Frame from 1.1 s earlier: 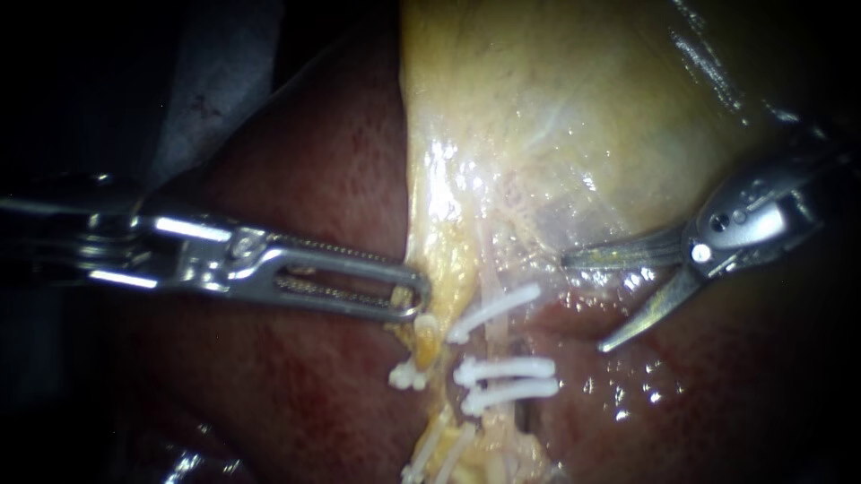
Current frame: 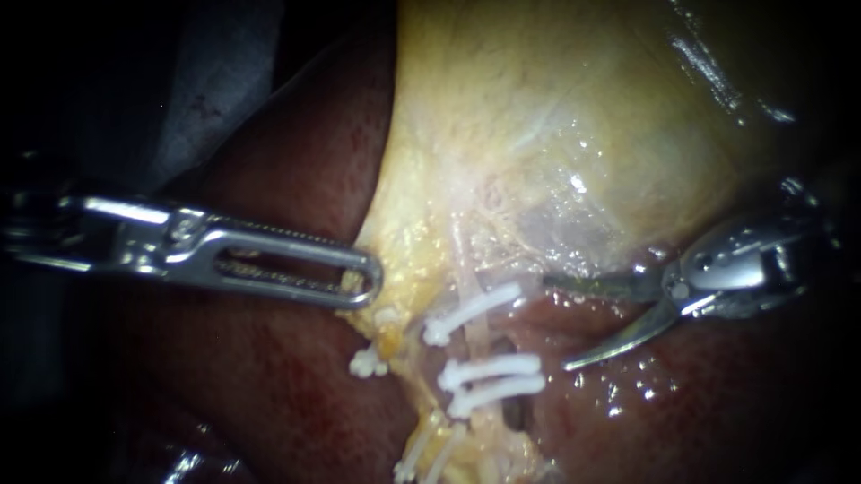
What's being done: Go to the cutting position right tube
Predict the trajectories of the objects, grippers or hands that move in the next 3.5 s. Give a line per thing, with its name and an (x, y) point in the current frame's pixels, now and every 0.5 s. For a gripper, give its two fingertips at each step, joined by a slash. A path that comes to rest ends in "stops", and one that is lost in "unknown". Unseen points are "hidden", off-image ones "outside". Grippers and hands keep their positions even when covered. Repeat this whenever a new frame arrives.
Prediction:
left gripper: (379, 281)/(373, 272) (358, 276)/(351, 268) stops
right gripper: (542, 280)/(565, 367) (519, 307)/(538, 386) (478, 317)/(491, 394) (455, 324)/(455, 394) (449, 327)/(442, 385) (445, 336)/(434, 374) (441, 344)/(429, 370) (441, 344)/(429, 370)

